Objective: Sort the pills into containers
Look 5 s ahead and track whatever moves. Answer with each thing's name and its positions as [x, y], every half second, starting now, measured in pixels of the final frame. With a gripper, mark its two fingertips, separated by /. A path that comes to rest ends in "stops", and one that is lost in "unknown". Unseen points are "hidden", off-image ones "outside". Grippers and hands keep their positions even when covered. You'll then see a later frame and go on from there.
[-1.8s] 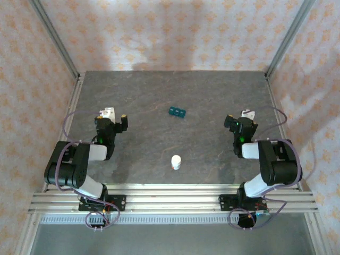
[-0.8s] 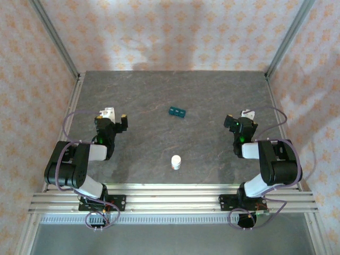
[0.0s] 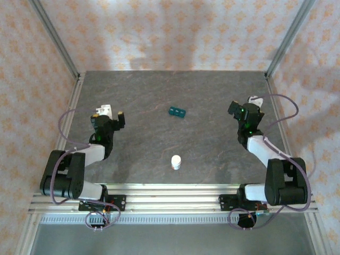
white pill bottle: [176, 162] [176, 162] [176, 162] [176, 162] [176, 162] hidden hidden hidden hidden [217, 124] [217, 124]
robot's left gripper: [99, 115]/[119, 113] [94, 104]/[114, 98] [112, 122]/[129, 116] [116, 127]/[134, 120] [119, 125]/[137, 119] [119, 125]/[136, 119] [119, 125]/[136, 119] [119, 127]/[136, 121] [119, 127]/[136, 121] [120, 127]/[138, 121] [122, 127]/[139, 121]
robot's right gripper: [237, 103]/[255, 110] [236, 101]/[251, 112] [200, 125]/[217, 129] [184, 141]/[201, 140] [171, 159]/[187, 152] [173, 163]/[183, 158] [193, 137]/[200, 135] [213, 124]/[220, 124] [211, 125]/[224, 128] [207, 101]/[224, 106] [178, 95]/[192, 98]

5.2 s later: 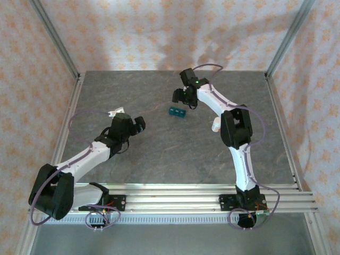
teal pill organizer: [177, 112] [177, 112] [177, 119] [177, 126] [175, 128] [174, 128] [174, 128] [173, 127] [172, 125] [171, 124] [170, 123]
robot's left gripper: [123, 126]/[140, 120] [124, 126]/[141, 120] [125, 127]/[142, 121] [126, 128]/[142, 121] [126, 128]/[143, 122] [127, 129]/[143, 123] [128, 125]/[145, 119] [129, 126]/[145, 119] [137, 126]/[151, 118] [151, 118]/[160, 109] [159, 117]/[167, 108]
robot's right gripper: [176, 100]/[188, 103] [173, 105]/[182, 107] [173, 112]/[181, 114] [169, 124]/[180, 126] [168, 127]/[182, 127] [167, 128]/[179, 127] [169, 131]/[179, 129] [171, 130]/[177, 129] [173, 130]/[179, 129] [170, 130]/[175, 129] [168, 128]/[173, 128]

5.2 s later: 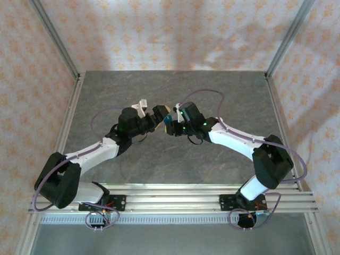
teal pill organizer: [169, 123] [169, 123] [169, 123] [169, 124] [169, 124] [169, 124] [169, 124] [169, 127] [170, 130] [173, 135] [176, 136]
robot's left gripper: [162, 119]/[169, 110] [164, 121]/[172, 112] [167, 118]/[174, 109] [162, 118]/[171, 109] [162, 121]/[172, 111] [163, 120]/[173, 110] [165, 120]/[174, 111] [167, 119]/[176, 110] [142, 114]/[155, 104] [132, 121]/[148, 113] [134, 124]/[150, 116]
robot's right gripper: [168, 128]/[173, 128] [167, 128]/[172, 127] [168, 128]/[173, 128] [169, 130]/[174, 129] [168, 130]/[173, 129] [167, 129]/[172, 129] [167, 130]/[172, 129] [167, 131]/[172, 130] [170, 136]/[175, 135] [174, 142]/[179, 140] [176, 143]/[187, 139]

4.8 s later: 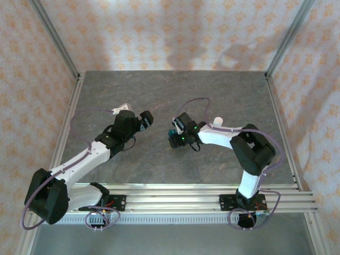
teal pill organizer: [173, 136] [179, 137] [183, 135] stops
robot's left gripper: [133, 123]/[149, 115] [136, 124]/[151, 117] [137, 123]/[153, 117] [140, 121]/[157, 117] [150, 125]/[168, 129] [156, 129]/[173, 137] [160, 134]/[176, 143] [163, 130]/[179, 139] [160, 121]/[176, 129] [160, 117]/[177, 123] [161, 117]/[177, 123]
robot's right gripper: [173, 142]/[183, 139] [182, 143]/[194, 139] [189, 139]/[200, 135] [189, 129]/[200, 128] [189, 132]/[199, 132] stops

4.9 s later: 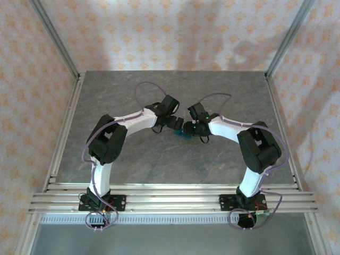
white pill bottle: hidden hidden hidden hidden [217, 124] [217, 124] [217, 124] [217, 124] [217, 124] [216, 123] [212, 118]
robot's left gripper: [162, 117]/[178, 123] [161, 118]/[177, 123] [157, 113]/[175, 116] [148, 113]/[167, 115] [140, 115]/[159, 115] [140, 115]/[159, 116] [142, 116]/[160, 117] [143, 117]/[162, 118] [148, 120]/[165, 117] [151, 122]/[167, 115] [160, 111]/[171, 96]
robot's right gripper: [187, 131]/[197, 131] [187, 131]/[197, 131] [188, 130]/[201, 130] [195, 114]/[214, 114] [214, 111]/[231, 114] [211, 117]/[225, 120] [212, 122]/[223, 125] [212, 122]/[222, 124] [214, 122]/[222, 123] [214, 122]/[221, 124] [210, 113]/[217, 114]

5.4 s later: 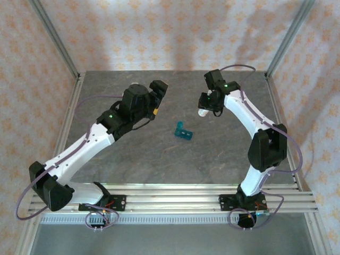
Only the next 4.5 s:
white pill bottle: [204, 109] [200, 109] [194, 104] [185, 96] [179, 94] [176, 98] [173, 103] [169, 109] [168, 110] [167, 110]
robot's left gripper: [157, 105]/[165, 86] [156, 104]/[163, 85] [152, 101]/[158, 83] [136, 107]/[147, 92] [131, 104]/[150, 101] [142, 104]/[161, 112] [155, 106]/[169, 119] [159, 106]/[172, 119] [162, 106]/[172, 116] [165, 105]/[172, 114]
robot's right gripper: [202, 106]/[209, 108] [199, 107]/[206, 109] [192, 100]/[199, 101] [184, 91]/[191, 93] [177, 88]/[184, 90] [175, 92]/[181, 94] [174, 100]/[180, 102] [168, 104]/[174, 106] [167, 105]/[172, 108] [167, 107]/[172, 109]

